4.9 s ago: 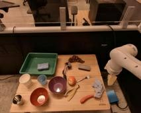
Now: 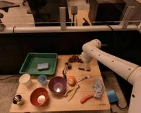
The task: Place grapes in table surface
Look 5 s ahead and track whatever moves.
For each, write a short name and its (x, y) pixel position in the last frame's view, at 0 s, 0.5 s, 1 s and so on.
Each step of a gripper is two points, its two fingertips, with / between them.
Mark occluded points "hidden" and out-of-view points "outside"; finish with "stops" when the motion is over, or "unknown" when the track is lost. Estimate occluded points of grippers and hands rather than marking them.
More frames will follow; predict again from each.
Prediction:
robot's right gripper: (85, 69)/(79, 57) (83, 66)/(79, 53) (79, 65)/(78, 53) (78, 65)/(79, 54) (77, 64)/(79, 53) (77, 64)/(79, 53) (76, 64)/(77, 53) (74, 64)/(76, 54) stops

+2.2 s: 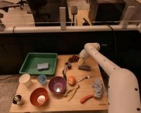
robot's right gripper: (77, 64)/(79, 53) (77, 63)/(79, 53) (75, 64)/(76, 53) (74, 64)/(76, 54) (74, 64)/(76, 54) (74, 64)/(76, 54) (74, 64)/(76, 54) (74, 64)/(76, 54) (74, 64)/(75, 58) (75, 62)/(75, 61) (75, 62)/(75, 61)

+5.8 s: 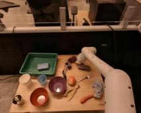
robot's right gripper: (75, 63)/(75, 61) (75, 62)/(75, 62) (75, 62)/(75, 62) (75, 62)/(75, 62) (75, 62)/(75, 62) (75, 64)/(75, 60) (74, 67)/(76, 57) (74, 67)/(76, 57) (74, 67)/(76, 57) (75, 65)/(76, 59) (75, 62)/(76, 61)

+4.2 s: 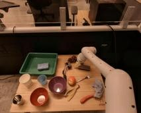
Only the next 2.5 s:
bunch of dark red grapes: (75, 60) (75, 60) (73, 60) (72, 58) (72, 55) (74, 52)
robot's right gripper: (74, 67)/(76, 57) (75, 64)/(76, 60) (75, 61)/(75, 59) (73, 53)/(73, 52) (73, 51)/(73, 50) (75, 48)/(75, 46)

